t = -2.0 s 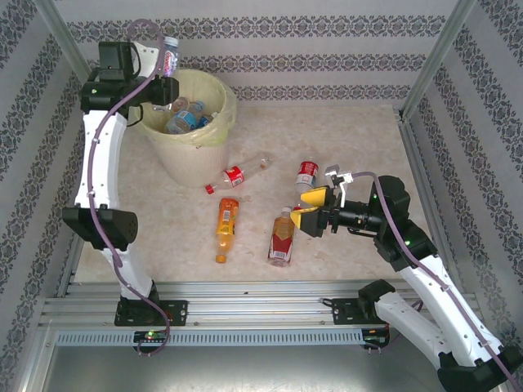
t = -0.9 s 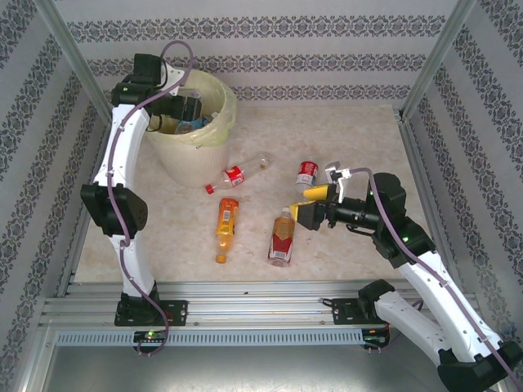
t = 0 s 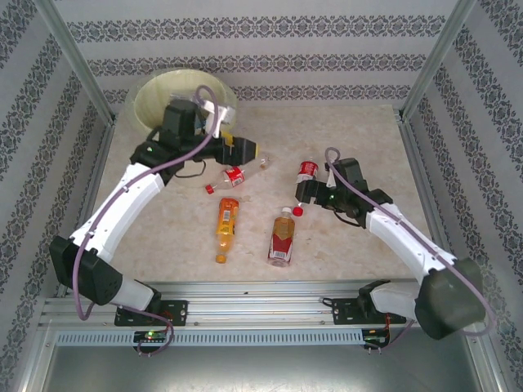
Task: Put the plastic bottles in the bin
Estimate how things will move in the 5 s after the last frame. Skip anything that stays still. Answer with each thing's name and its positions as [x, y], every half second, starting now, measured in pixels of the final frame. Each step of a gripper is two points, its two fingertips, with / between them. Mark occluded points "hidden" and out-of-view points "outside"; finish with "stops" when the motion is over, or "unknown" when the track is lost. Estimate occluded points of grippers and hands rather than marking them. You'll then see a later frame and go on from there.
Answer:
water bottle with red and white label: [305, 183] [305, 183] [305, 183] [307, 182] [305, 176] [296, 167] [291, 170] [286, 165] [278, 147] [249, 116] [203, 99]
robot's left gripper: [237, 140]/[258, 148] [245, 146]/[265, 155] [248, 147]/[268, 156] [250, 147]/[269, 157] [252, 150]/[271, 156] [267, 156]/[284, 153] [282, 155]/[294, 151] [285, 155]/[293, 153] [282, 141]/[292, 141] [239, 86]/[256, 92] [185, 61]/[205, 68]
robot's right gripper: [300, 192]/[325, 197] [295, 188]/[319, 195] [297, 186]/[318, 194] [298, 187]/[314, 193] [299, 179]/[314, 183] [290, 176]/[303, 176] [284, 182]/[296, 179] [282, 183]/[295, 180] [288, 183]/[305, 176] [300, 183]/[316, 171] [302, 185]/[319, 172]

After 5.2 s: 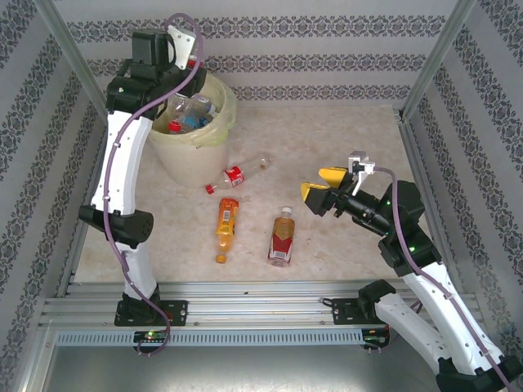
water bottle with red and white label: [185, 92] [187, 102] [180, 106] [175, 107] [173, 106] [168, 107] [162, 106] stops
robot's left gripper: [178, 64]/[198, 72] [181, 90]/[199, 99] [167, 92]/[186, 100] [154, 92]/[184, 101] [158, 91]/[184, 96] [148, 98]/[170, 100] [136, 104]/[153, 104] [144, 108]/[160, 107] [146, 108]/[165, 106] [179, 145]/[207, 147] [215, 186]/[245, 195]
robot's right gripper: [302, 185]/[318, 172] [302, 186]/[318, 175] [302, 186]/[318, 175] [301, 185]/[318, 175] [300, 185]/[317, 176] [300, 186]/[318, 177] [300, 185]/[319, 177] [301, 186]/[320, 177] [300, 186]/[319, 178] [300, 196]/[321, 188] [303, 203]/[324, 194]

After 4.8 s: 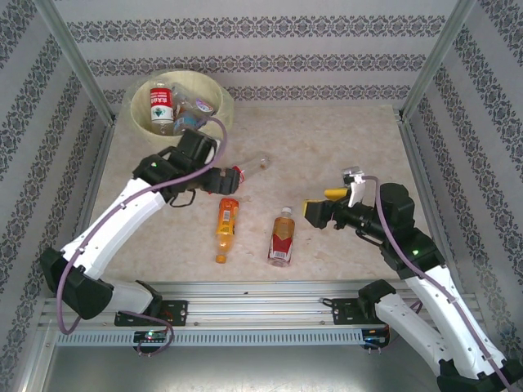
orange juice bottle: [226, 228] [226, 228] [226, 228] [226, 228] [227, 229] [250, 203] [255, 155] [227, 101] [195, 76] [182, 85] [180, 98]
robot's left gripper: [201, 173]/[233, 180] [221, 198]/[250, 207] [222, 209]/[249, 217] [215, 220]/[240, 225] [220, 224]/[235, 227] [243, 200]/[258, 204] [267, 147]/[282, 150] [234, 90]/[249, 89] [170, 61]/[186, 57] [171, 83]/[188, 82] [170, 94]/[188, 95]

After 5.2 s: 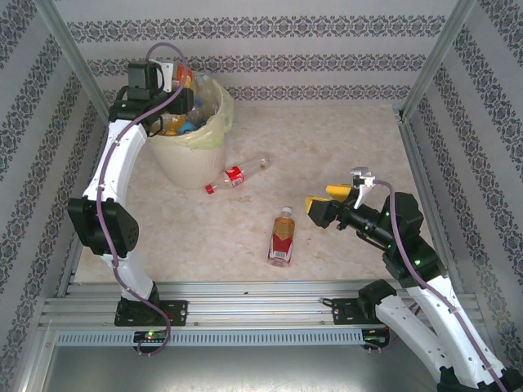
tea bottle with red and gold label: [282, 238] [282, 238] [282, 238] [282, 238] [282, 238] [282, 238] [282, 238] [280, 238] [277, 222] [268, 180] [237, 131]
robot's left gripper: [167, 95]/[187, 96] [160, 96]/[189, 97] [167, 102]/[199, 105] [213, 169]/[240, 175] [244, 209]/[271, 211] [266, 225]/[294, 229] [270, 233]/[295, 240] [271, 236]/[289, 242] [271, 224]/[287, 231] [263, 181]/[280, 186] [229, 118]/[248, 123]
robot's right gripper: [306, 198]/[325, 189] [306, 199]/[325, 189] [306, 199]/[326, 191] [308, 204]/[331, 198] [310, 209]/[334, 203] [313, 211]/[337, 204] [313, 210]/[338, 204] [313, 210]/[338, 204] [312, 210]/[335, 203] [309, 204]/[327, 190] [309, 193]/[327, 176]

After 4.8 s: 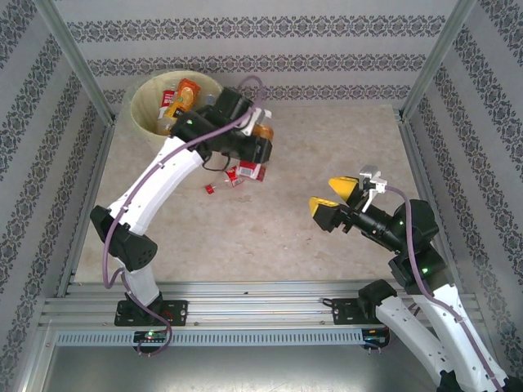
tea bottle with red and gold label: [257, 148] [207, 105] [175, 92] [162, 95] [157, 97] [153, 98] stops
robot's left gripper: [247, 148]/[265, 153] [198, 98]/[218, 102] [157, 90]/[179, 93] [143, 88]/[164, 93] [137, 92]/[167, 99] [142, 88]/[175, 92] [194, 129]/[224, 141] [242, 156]/[265, 176] [250, 157]/[269, 178] [246, 155]/[263, 176] [237, 160]/[252, 178]

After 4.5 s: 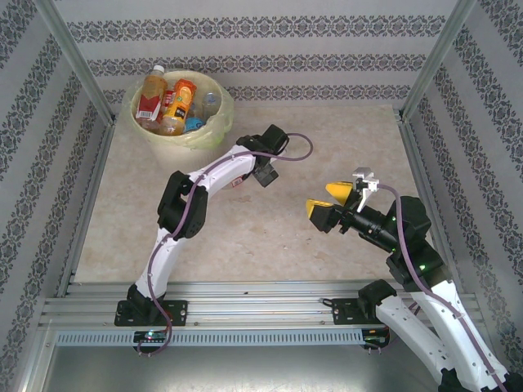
clear cola bottle with red label: [239, 173] [241, 175] [242, 178] [246, 177] [255, 171] [265, 148] [245, 105] [197, 81] [187, 78] [189, 87] [190, 95]
robot's left gripper: [246, 155]/[263, 176] [237, 160]/[252, 178] [238, 167]/[250, 182] [238, 173]/[250, 187] [248, 175]/[260, 184] [264, 148]/[278, 155] [239, 100]/[255, 104] [185, 77]/[202, 77] [180, 78]/[199, 77] [179, 95]/[201, 95] [172, 87]/[197, 87]

